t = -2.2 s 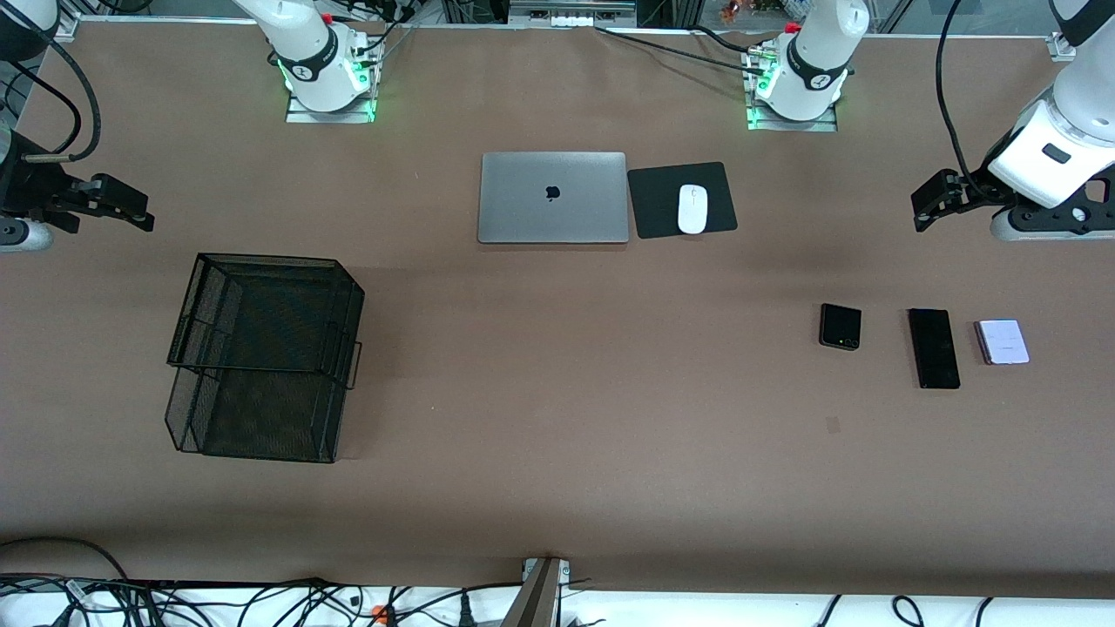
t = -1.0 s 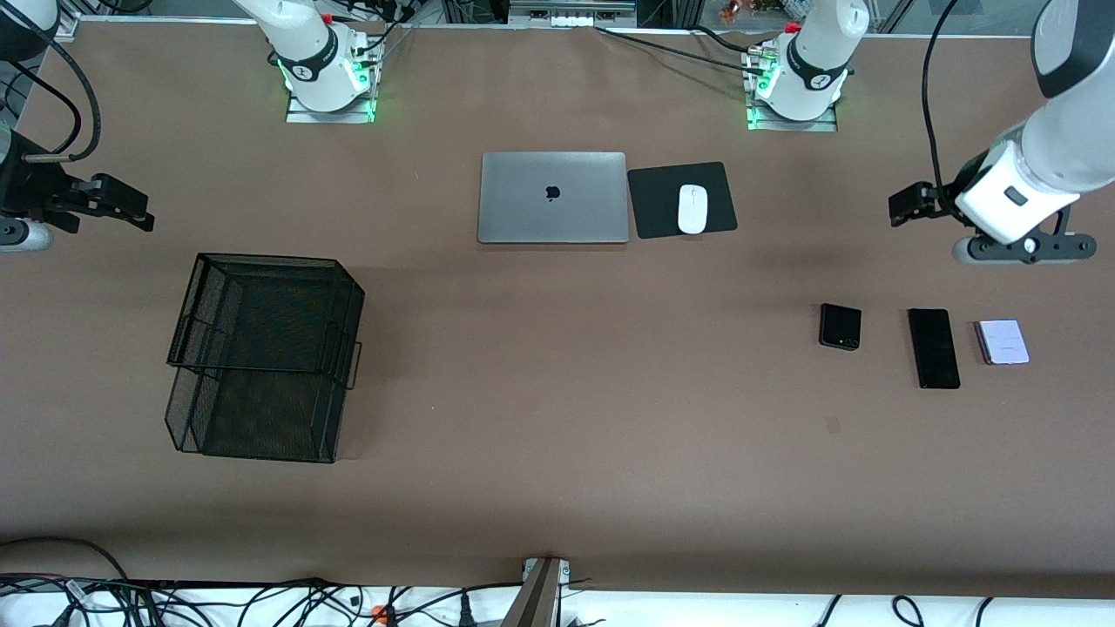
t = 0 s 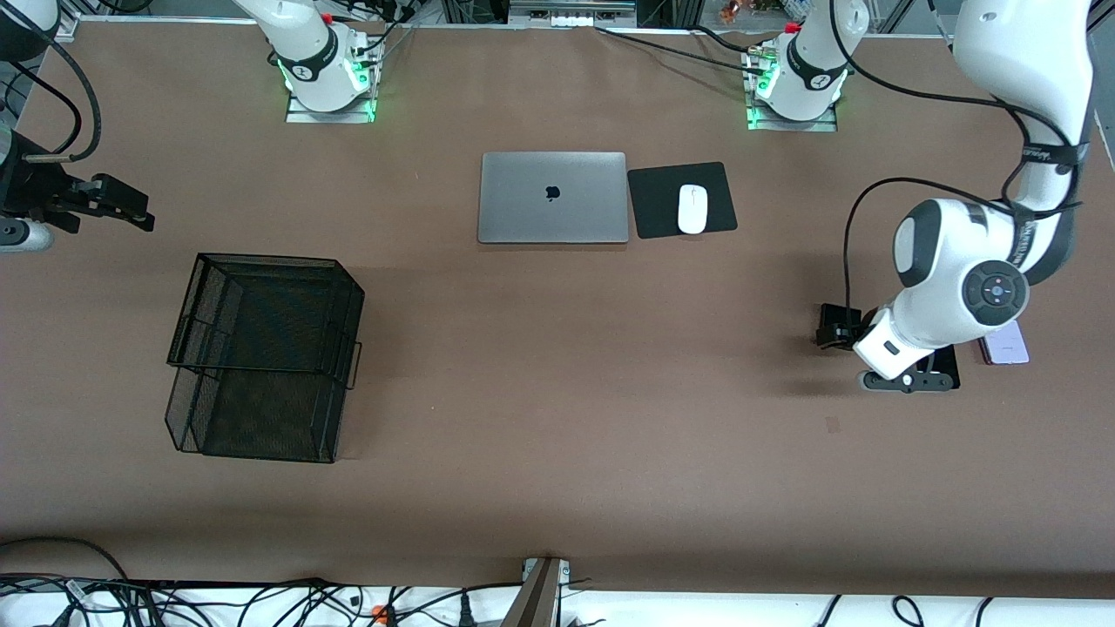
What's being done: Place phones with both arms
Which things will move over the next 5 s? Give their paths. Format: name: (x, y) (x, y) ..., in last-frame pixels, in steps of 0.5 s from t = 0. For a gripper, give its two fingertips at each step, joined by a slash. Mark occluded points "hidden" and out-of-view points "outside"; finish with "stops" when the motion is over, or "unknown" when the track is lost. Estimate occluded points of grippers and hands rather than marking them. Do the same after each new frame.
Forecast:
small black folded phone: (840, 326) (840, 326) (840, 326) (840, 326) (840, 326) (840, 326) (840, 326) (838, 330) (763, 330) (622, 327) (556, 326)
robot's left gripper: (825, 344)/(875, 345) (815, 349)/(864, 351) (815, 345)/(861, 348) (819, 331)/(864, 336) (817, 330)/(862, 334) (819, 331)/(863, 336) (821, 330)/(858, 334) (820, 337)/(857, 341) (757, 344)/(800, 346) (595, 340)/(634, 339) (534, 326)/(575, 323)

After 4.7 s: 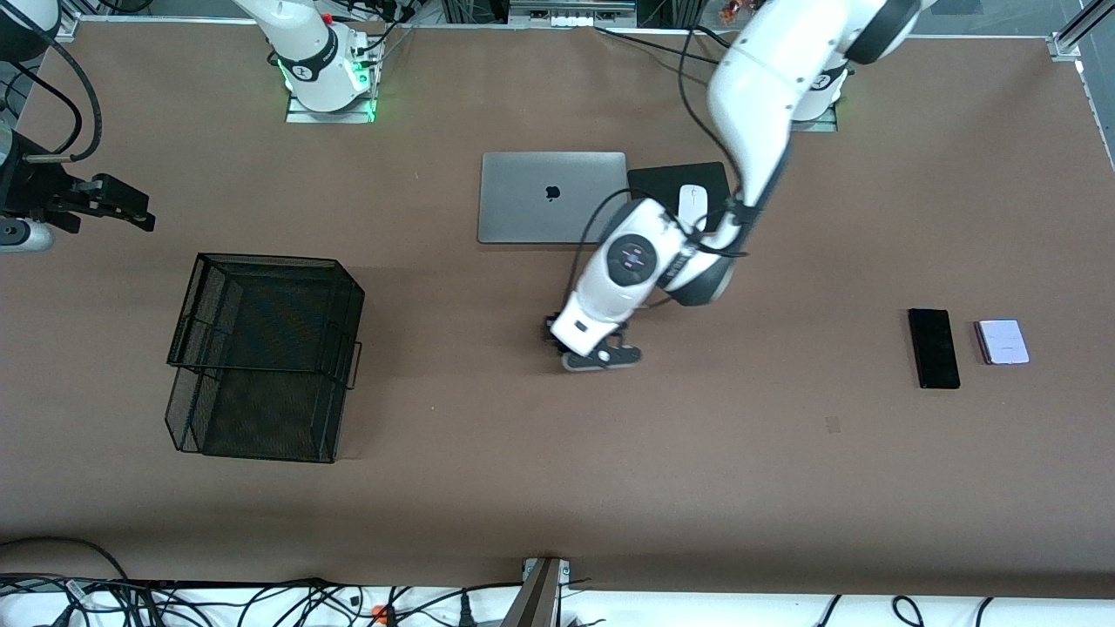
small black folded phone: (561, 327) (553, 325) (549, 324) (549, 324) (549, 324) (549, 324) (549, 324) (490, 311) (416, 295) (342, 284) (267, 292)
long black smartphone: (934, 348) (934, 348) (934, 348) (934, 348) (934, 348) (934, 348) (934, 348) (898, 345) (851, 341) (787, 336) (641, 325)
robot's left gripper: (552, 338)/(589, 336) (568, 333)/(614, 325) (779, 352)/(839, 342) (959, 362)/(1024, 361) (953, 359)/(1002, 362) (910, 345)/(952, 348) (916, 346)/(960, 351) (917, 347)/(953, 350) (897, 336)/(933, 341) (751, 325)/(789, 334) (584, 330)/(621, 333)
robot's right gripper: (81, 227)/(149, 225) (82, 227)/(150, 225) (203, 260)/(267, 249) (447, 293)/(502, 286) (527, 315)/(576, 309) (529, 336)/(574, 327) (531, 337)/(572, 329) (531, 342)/(567, 336) (465, 311)/(509, 308) (280, 296)/(329, 294) (199, 300)/(244, 299)

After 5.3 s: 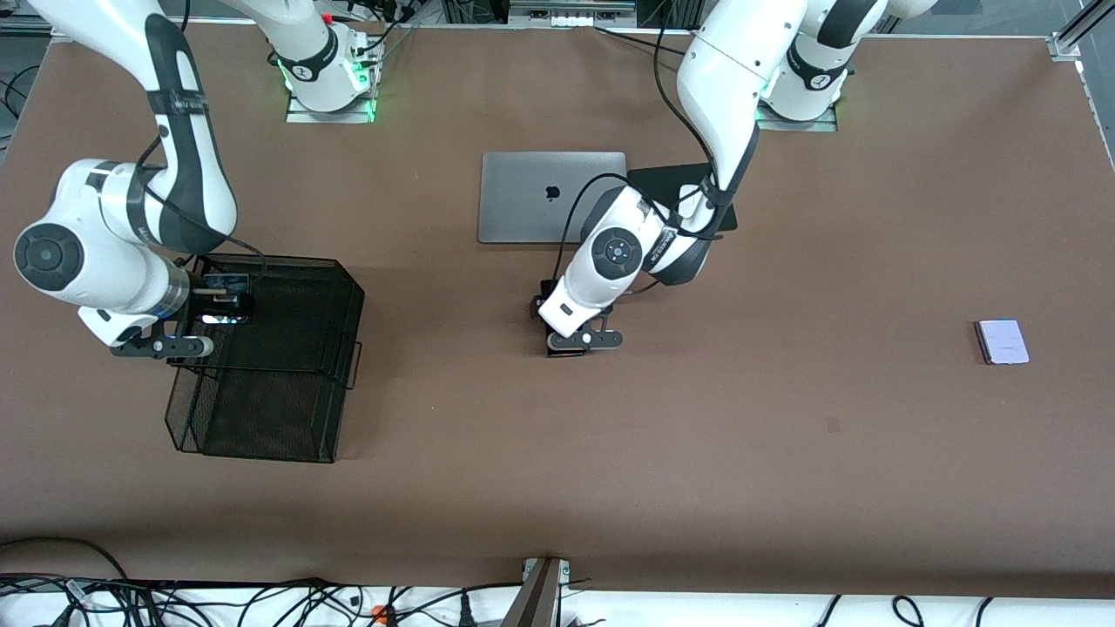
long black smartphone: (561, 319) (561, 319) (561, 319) (561, 319) (561, 319) (561, 319) (497, 312) (399, 302) (308, 296) (278, 305) (285, 312)
lavender folded phone: (1002, 341) (1002, 341) hidden (1002, 341) (1002, 341) (1002, 341) (1001, 343) (999, 346) (970, 353) (894, 364) hidden
robot's left gripper: (543, 317)/(580, 317) (630, 334)/(680, 326) (832, 345)/(888, 333) (968, 339)/(1024, 338) (1013, 335)/(1064, 338) (998, 351)/(1046, 355) (983, 347)/(1026, 347) (982, 344)/(1018, 344) (960, 352)/(1001, 355) (755, 354)/(799, 351) (572, 341)/(611, 342)
robot's right gripper: (203, 309)/(245, 309) (189, 316)/(242, 318) (249, 303)/(307, 305) (470, 294)/(523, 291) (531, 309)/(577, 303) (537, 320)/(581, 314) (544, 319)/(579, 315) (467, 302)/(510, 302) (268, 299)/(314, 302) (258, 304)/(300, 307) (246, 310)/(300, 314)

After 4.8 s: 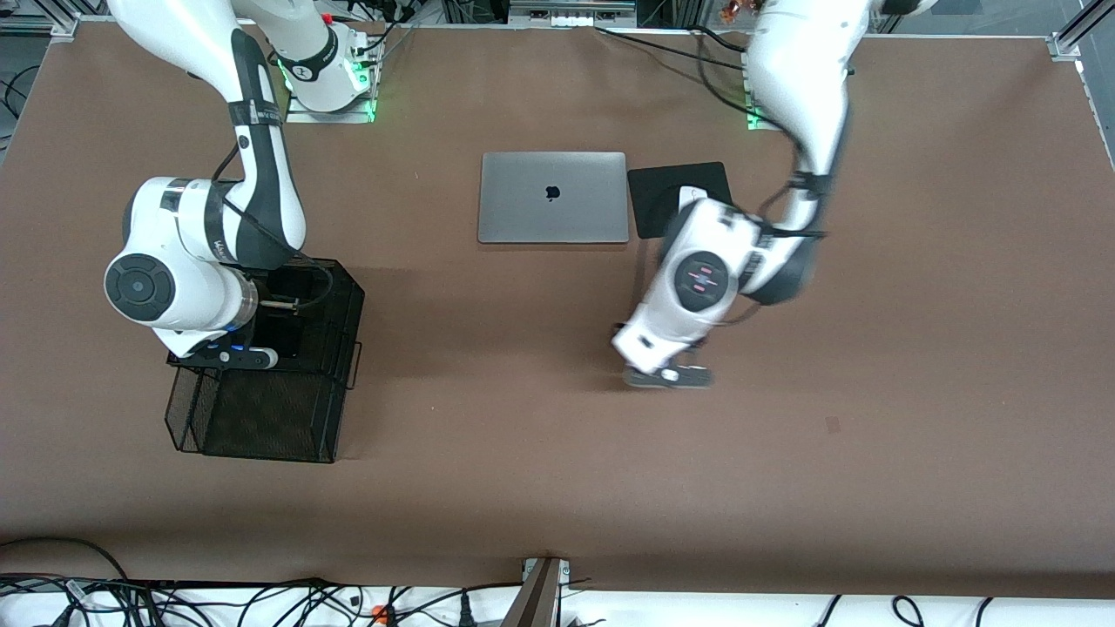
lavender folded phone: hidden (561, 326) (561, 326) (561, 326) (561, 326) (561, 326) (561, 326) (490, 334) (380, 347) (277, 384) (241, 412)
robot's left gripper: (627, 345)/(669, 346) (545, 325)/(584, 326) (568, 340)/(615, 339) (732, 336)/(792, 335) (854, 292)/(922, 302) (907, 271)/(979, 283) (949, 245)/(1019, 252) (950, 233)/(1022, 237) (945, 234)/(1016, 236) stops
robot's right gripper: (251, 306)/(301, 310) (238, 305)/(294, 308) (262, 296)/(320, 302) (390, 306)/(442, 310) (523, 314)/(571, 306) (540, 327)/(584, 316) (541, 337)/(581, 327) (539, 328)/(579, 319) (403, 326)/(454, 324) (223, 393)/(275, 385) (213, 429)/(263, 417)

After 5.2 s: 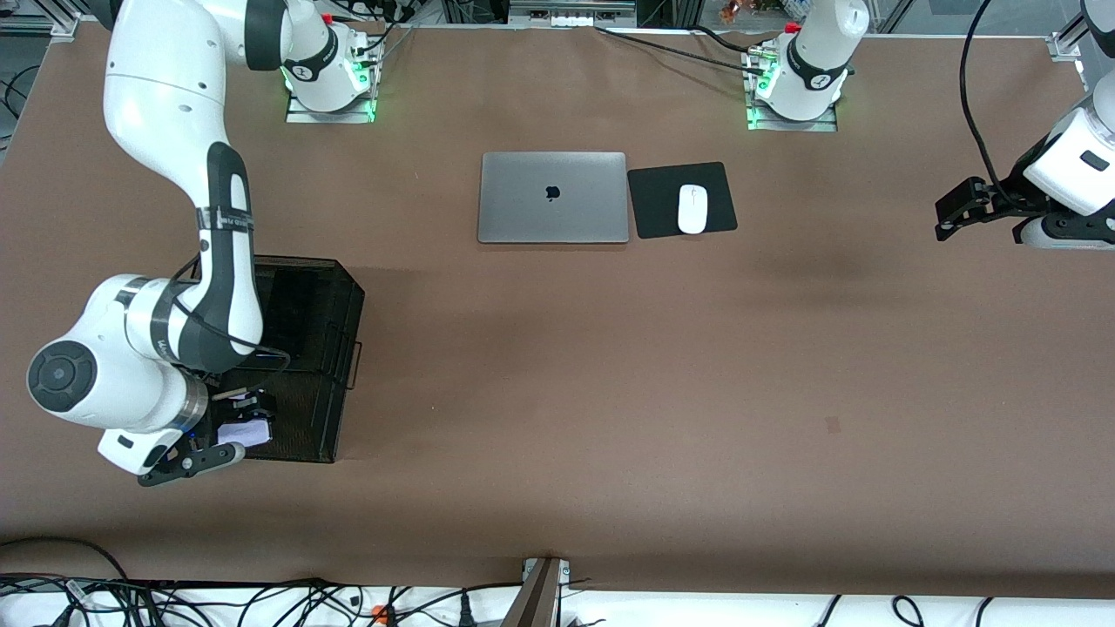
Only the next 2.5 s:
lavender folded phone: (242, 418) (261, 411) stops
robot's right gripper: (221, 430)/(268, 417) (241, 421)/(284, 409) (236, 415)/(284, 403) (163, 379)/(218, 365) (139, 305)/(205, 297) (86, 234)/(153, 232)

